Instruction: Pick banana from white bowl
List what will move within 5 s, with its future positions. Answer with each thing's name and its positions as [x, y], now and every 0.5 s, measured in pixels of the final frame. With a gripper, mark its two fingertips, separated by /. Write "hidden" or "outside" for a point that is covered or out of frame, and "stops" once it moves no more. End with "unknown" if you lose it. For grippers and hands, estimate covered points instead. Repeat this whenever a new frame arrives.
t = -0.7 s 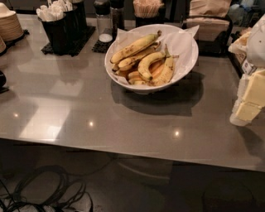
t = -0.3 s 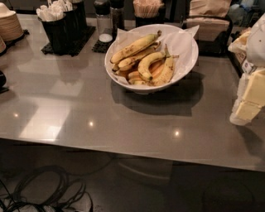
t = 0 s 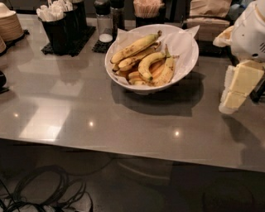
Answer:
robot gripper: [225, 111]/[214, 43] [197, 88]/[180, 31] [190, 82]/[172, 28] [182, 73]/[160, 23] [168, 63]/[144, 17] [166, 63]/[143, 16] [159, 63]/[137, 17] [152, 61]/[130, 20] [148, 60]/[130, 23] [148, 60]/[129, 20] [148, 62]/[129, 20]

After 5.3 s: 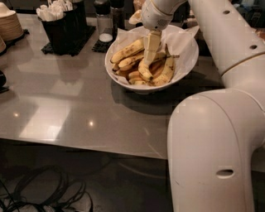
spotted yellow banana: [135, 47] [135, 47] [135, 48] [135, 48] [135, 48] [135, 48] [135, 48] [135, 47] [135, 47] [136, 43] [137, 40]
robot gripper: [148, 63]/[130, 22] [149, 66]/[133, 26] [150, 68]/[135, 29] [148, 65]/[133, 27] [145, 59]/[132, 31] [141, 53]/[133, 36] [140, 58]/[131, 35] [140, 58]/[132, 37] [139, 57]/[134, 40] [142, 52]/[137, 37] [145, 46]/[139, 33]

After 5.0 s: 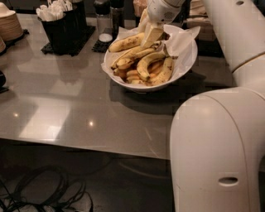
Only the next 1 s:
spotted yellow banana: [137, 40] [146, 40] [158, 42]
robot gripper: [145, 46]/[139, 33] [152, 48]/[147, 32] [163, 51]/[160, 33]

